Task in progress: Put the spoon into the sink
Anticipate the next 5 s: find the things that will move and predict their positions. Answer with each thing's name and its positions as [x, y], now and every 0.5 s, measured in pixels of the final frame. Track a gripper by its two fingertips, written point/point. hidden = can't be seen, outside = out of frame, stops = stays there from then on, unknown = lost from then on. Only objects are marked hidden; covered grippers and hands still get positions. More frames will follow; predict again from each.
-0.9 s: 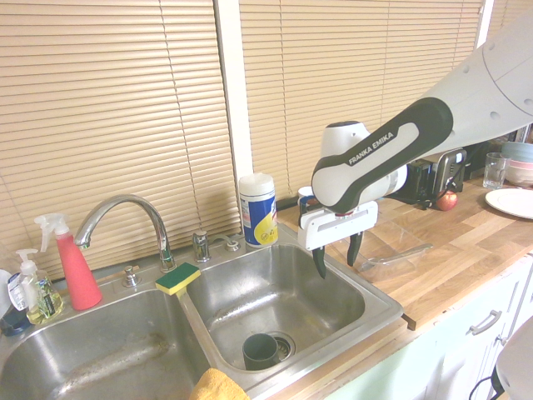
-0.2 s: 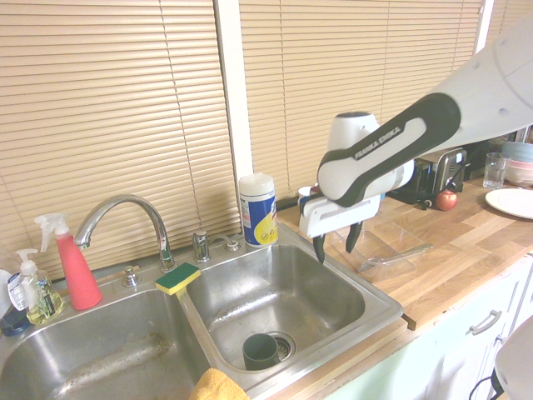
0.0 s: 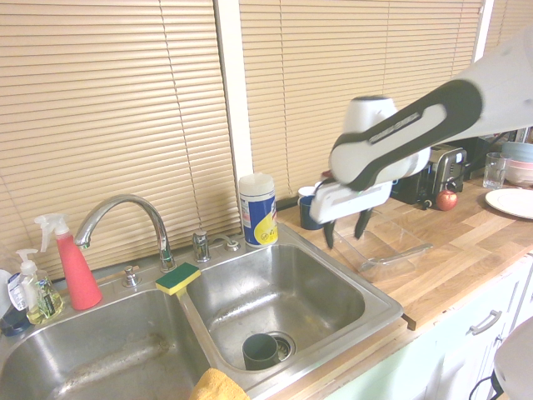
metal spoon: [396, 258] [396, 258] [396, 258] [396, 258] [396, 258] [396, 258] [395, 258] [393, 259] [389, 258] [372, 252] [355, 246]
robot gripper: [331, 248]/[357, 239] [365, 239]/[390, 230] [382, 248]/[404, 238] [379, 260]/[398, 248] [385, 263]/[402, 251] [385, 270]/[400, 258] [384, 269]/[396, 260] [384, 269]/[391, 262] [381, 267]/[385, 263] [362, 258]/[365, 254] [342, 249]/[345, 245]

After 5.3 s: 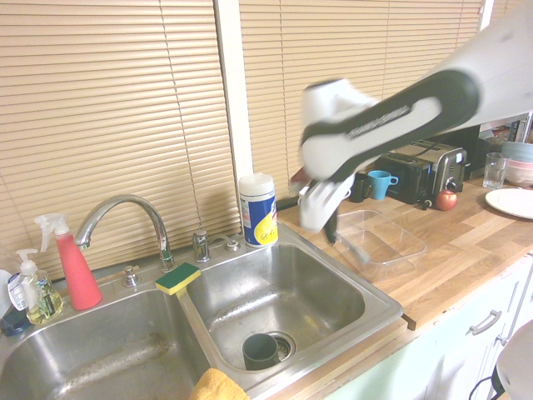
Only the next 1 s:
metal spoon: [346, 243] [322, 287] [301, 325]
robot gripper: [331, 244]/[334, 241] [308, 290]/[311, 286] [288, 329]/[291, 325]

